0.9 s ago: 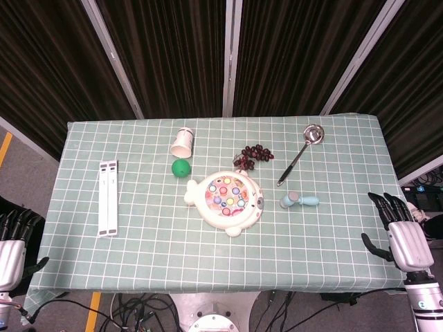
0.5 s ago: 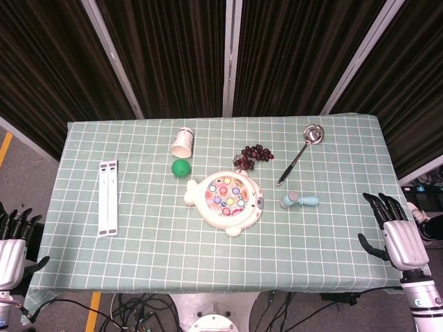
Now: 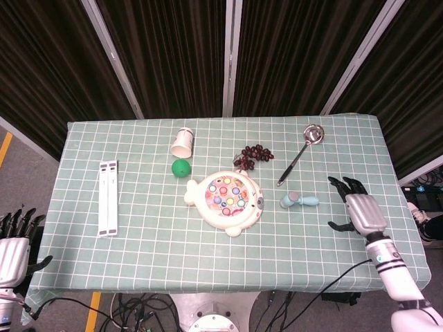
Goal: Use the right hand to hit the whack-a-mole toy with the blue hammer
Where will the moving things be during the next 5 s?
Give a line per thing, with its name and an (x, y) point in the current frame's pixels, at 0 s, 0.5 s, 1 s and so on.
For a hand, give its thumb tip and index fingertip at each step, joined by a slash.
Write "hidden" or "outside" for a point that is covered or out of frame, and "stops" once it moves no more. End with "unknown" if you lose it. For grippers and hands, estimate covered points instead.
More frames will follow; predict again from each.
blue toy hammer: (298, 200) (298, 200) (298, 200) (298, 200) (298, 199) (299, 197) (289, 188) (251, 178) (236, 176) (228, 178) (222, 180)
left robot hand: (52, 257)/(45, 216) (51, 257)/(43, 217) (51, 257)/(43, 217) (49, 258)/(41, 217) (48, 259)/(40, 218) (47, 260)/(39, 219) (47, 261)/(38, 220) (46, 261)/(39, 221) (46, 263)/(37, 222) stops
right robot hand: (329, 223)/(328, 178) (303, 208)/(298, 184) (298, 206)/(295, 191) (296, 205)/(294, 191) (295, 204)/(294, 191) (297, 201)/(296, 188) (287, 193)/(284, 179) (251, 181)/(246, 167) (235, 178)/(229, 165) (227, 181)/(221, 168) (221, 183)/(215, 169)

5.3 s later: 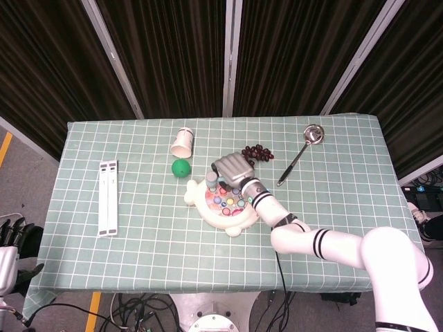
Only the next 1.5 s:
blue toy hammer: (221, 180) (271, 181) (300, 198) (299, 201)
left robot hand: (44, 264)/(34, 224) (47, 261)/(39, 221) stops
right robot hand: (220, 183)/(213, 169) (269, 185)/(265, 171) (298, 201)/(296, 188) (298, 205)/(287, 189)

